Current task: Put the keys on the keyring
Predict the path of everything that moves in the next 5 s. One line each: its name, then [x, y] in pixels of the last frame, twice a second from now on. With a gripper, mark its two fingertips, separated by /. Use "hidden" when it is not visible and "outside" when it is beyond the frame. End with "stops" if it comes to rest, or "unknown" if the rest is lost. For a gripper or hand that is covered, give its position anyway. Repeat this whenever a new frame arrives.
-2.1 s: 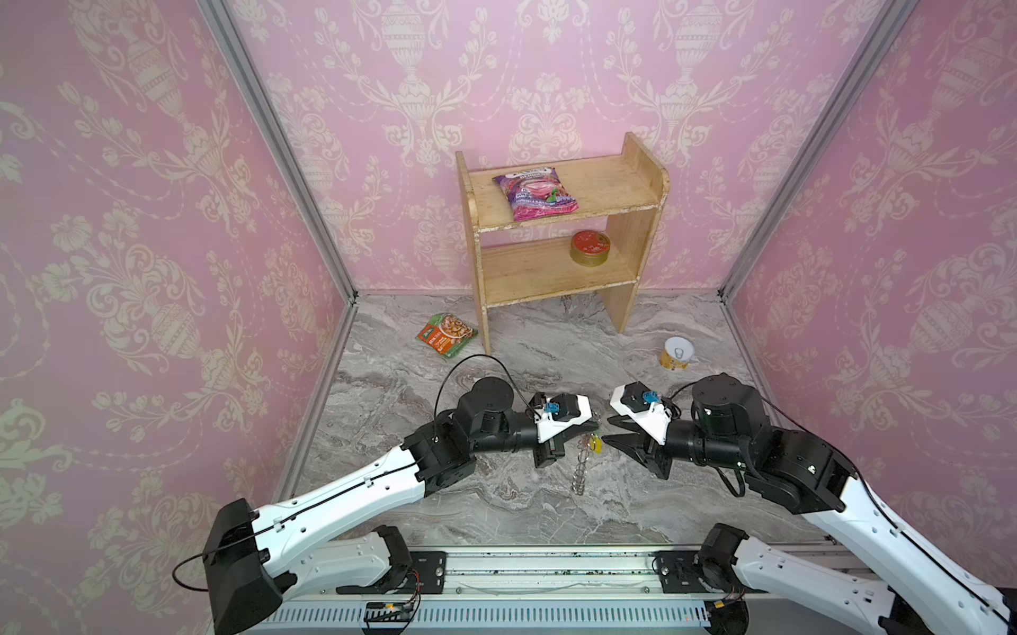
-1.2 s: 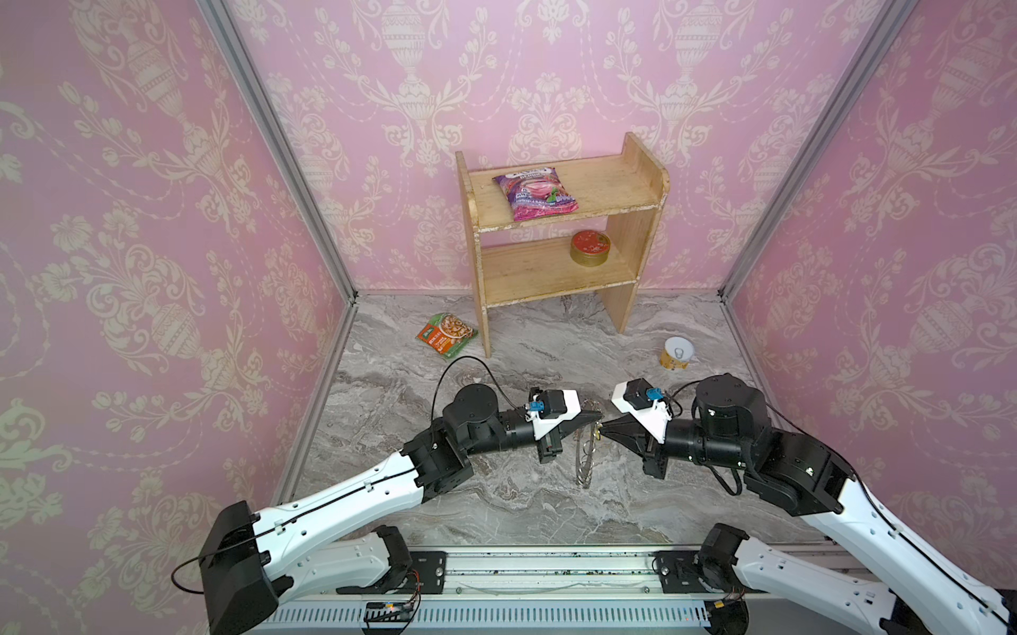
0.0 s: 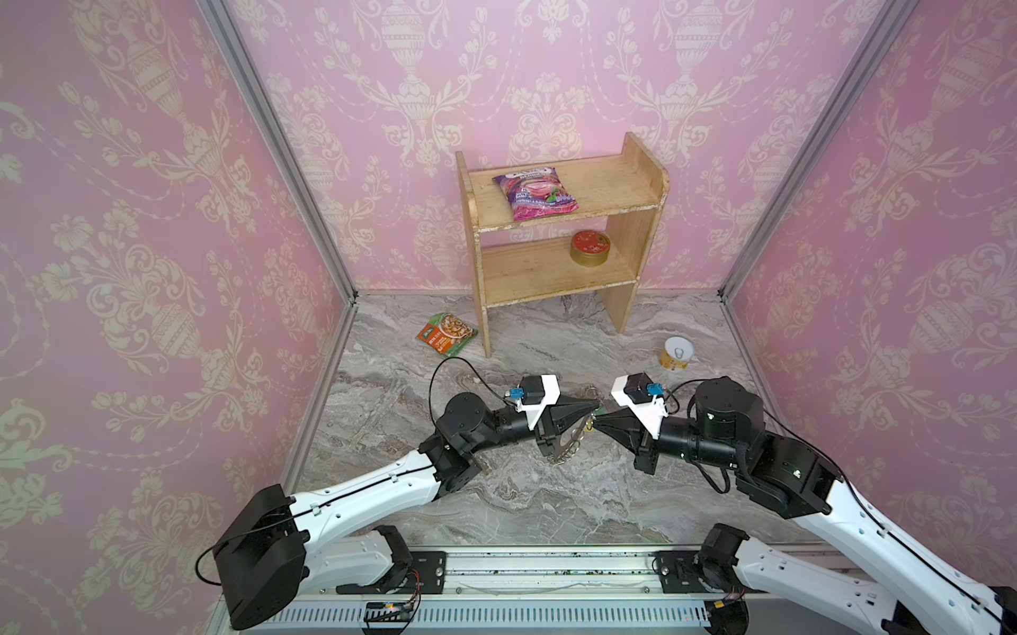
large metal keyring disc: [570, 425] [583, 434] [590, 446] [592, 446] [589, 448] [585, 448] [578, 446] [575, 456] [572, 462] [572, 462] [583, 463]
key with yellow tag: [590, 422] [597, 420] [597, 424] [597, 430] [596, 435] [593, 437] [591, 438] [588, 444] stops
key with red tag: [575, 429] [578, 431] [578, 440] [592, 438] [599, 440] [599, 441] [594, 440] [575, 445] stops
key with green tag: hidden hidden [591, 425] [590, 428] hidden hidden hidden hidden [578, 444] [577, 444] hidden
robot's left gripper: [597, 403]/[597, 403] [596, 403]/[596, 403] [597, 410]/[597, 410] [598, 412]/[598, 413] [598, 413]/[598, 414] [598, 414]/[598, 415] [597, 416]/[597, 418] [577, 403]/[587, 432] [578, 421]/[582, 433] [583, 429]/[584, 434] [586, 436]/[586, 436]
robot's right gripper: [592, 423]/[592, 422] [602, 443]/[608, 425] [611, 423]/[617, 409] [602, 420]/[606, 409] [598, 421]/[600, 414] [597, 420]/[597, 419] [597, 423]/[597, 423] [593, 436]/[593, 436] [584, 438]/[584, 438] stops

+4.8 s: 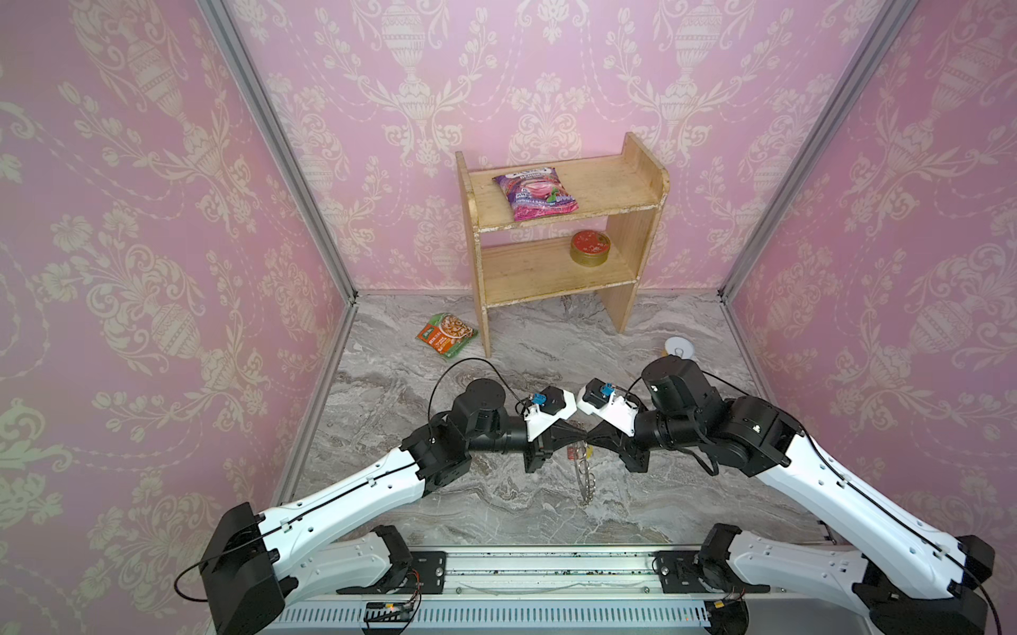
large metal keyring disc: [583, 465] [582, 459] [582, 454] [581, 448] [579, 442] [574, 433] [573, 427] [582, 430] [588, 444] stops
key with yellow tag: [582, 448] [587, 441] [593, 435] [590, 432] [588, 429] [586, 423] [584, 418] [584, 415] [589, 423] stops
key with red tag: [570, 452] [571, 446] [572, 440] [576, 437] [579, 434] [579, 431] [579, 427] [574, 423] [568, 436] [573, 435] [581, 433]
robot's left gripper: [585, 435]/[585, 436] [586, 431]/[586, 431] [590, 419]/[590, 420] [591, 414]/[591, 415] [589, 409]/[589, 410] [590, 397]/[590, 397] [588, 396]/[588, 397] [588, 398]/[588, 398] [590, 406]/[590, 406] stops
robot's right gripper: [586, 439]/[586, 439] [589, 444]/[592, 430] [591, 444]/[595, 431] [592, 434]/[592, 433] [585, 436]/[585, 435] [575, 421]/[575, 420] [584, 434]/[587, 426] [601, 439]/[607, 420] [608, 426]/[615, 409] [601, 416]/[605, 405] [593, 417]/[595, 410]

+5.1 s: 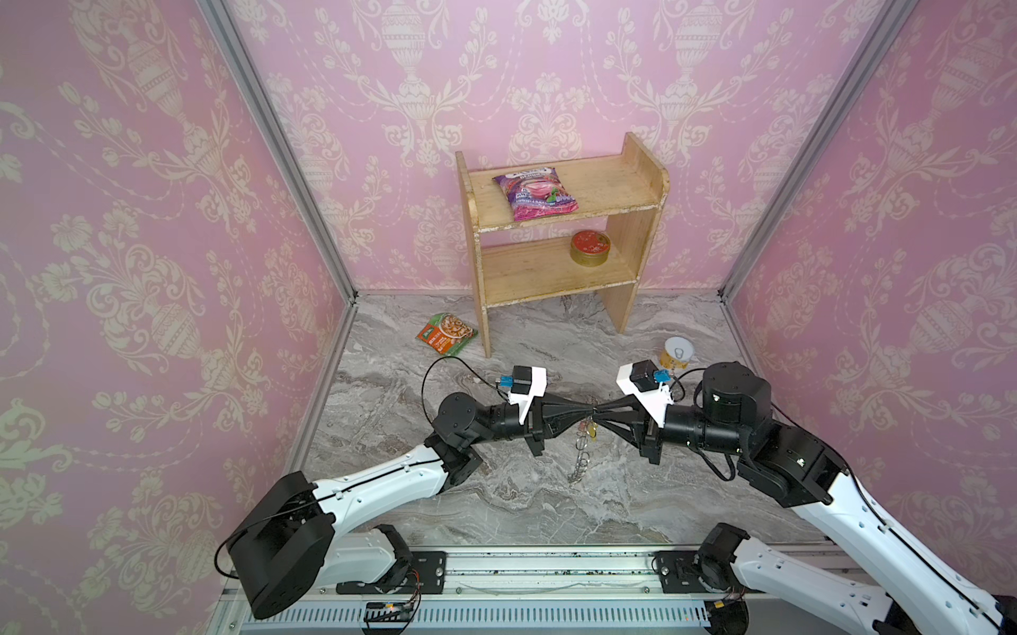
key with red tag: [583, 432] [588, 435] [591, 444] [582, 447] [575, 448] [581, 452] [583, 451] [582, 447] [582, 442] [572, 449] [566, 453]
robot's left gripper: [592, 409]/[592, 409] [592, 408]/[592, 409] [592, 409]/[592, 409] [582, 401]/[588, 422] [582, 419]/[585, 429] [588, 426]/[590, 431] [591, 432]/[591, 432] [593, 422]/[593, 422] stops
robot's right gripper: [593, 417]/[595, 410] [591, 416]/[592, 411] [591, 415]/[591, 415] [594, 430]/[594, 430] [588, 438]/[588, 437] [588, 437]/[588, 437] [590, 438]/[590, 438] [593, 442]/[597, 428] [597, 438]/[601, 423] [594, 433]/[598, 420] [589, 433]/[590, 428]

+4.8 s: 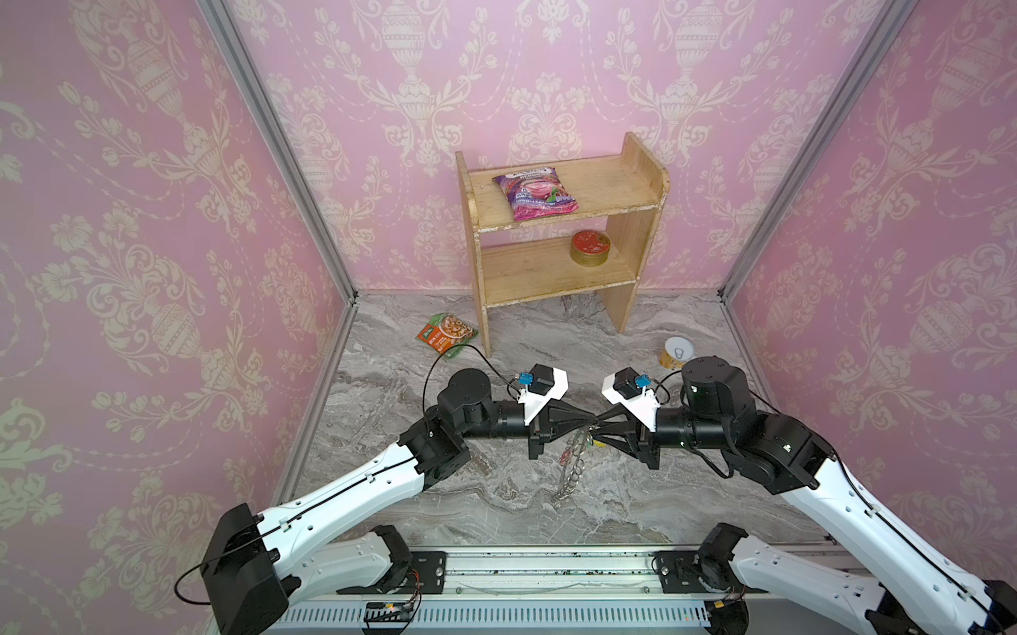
large metal keyring disc: [575, 462] [559, 441] [579, 440] [580, 442] [576, 439] [581, 438] [572, 421] [574, 432] [575, 438] [578, 446] [586, 444]
key with yellow tag: [596, 440] [590, 438] [595, 427] [590, 426] [591, 423] [593, 420] [578, 419] [586, 419] [596, 417] stops
key with red tag: [566, 454] [566, 451] [580, 438] [586, 437] [580, 440] hidden hidden [585, 437] [577, 431] [572, 430] [567, 434]
robot's right gripper: [589, 434]/[591, 423] [589, 432]/[590, 430] [589, 436]/[591, 428] [589, 431]/[591, 423] [587, 431]/[589, 422] [586, 430]/[587, 429] [570, 427]/[571, 426] [578, 428]/[578, 428] [591, 426]/[592, 425] [597, 420]/[597, 419] [597, 418]/[598, 417]

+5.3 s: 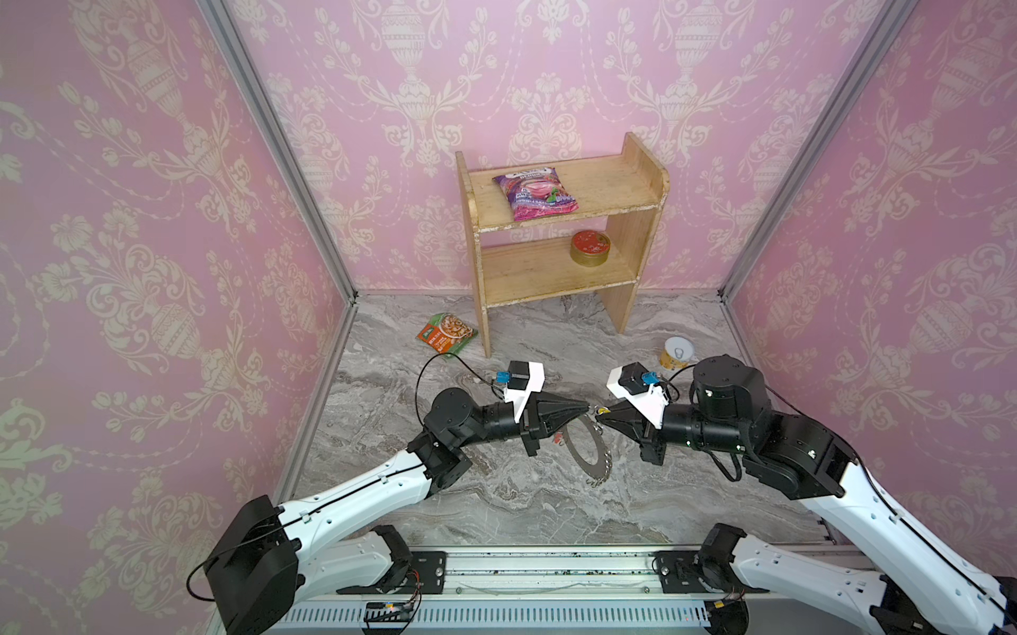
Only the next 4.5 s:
large metal keyring disc: [585, 441] [594, 460] [578, 452] [558, 446] [566, 446] [574, 441] stops
key with yellow tag: [601, 411] [601, 418] [574, 427] [572, 430] [602, 452] [615, 454] stops
key with red tag: [558, 437] [591, 449] [582, 478] [566, 489] stops
key with green tag: [585, 419] [597, 433] [582, 467] [564, 467] [566, 467] [582, 457] stops
robot's left gripper: [587, 405]/[587, 406] [565, 393]/[577, 426] [519, 399]/[543, 430] [501, 403]/[530, 431] [488, 404]/[524, 428] [475, 397]/[515, 416] [432, 382]/[476, 388] [400, 386]/[442, 386] [392, 381]/[432, 380] [391, 381]/[429, 379]
robot's right gripper: [597, 416]/[597, 415] [596, 421]/[596, 420] [570, 434]/[571, 433] [565, 434]/[565, 433] [598, 445]/[599, 445] [618, 438]/[631, 439] [634, 395]/[663, 398] [643, 384]/[680, 384] stops

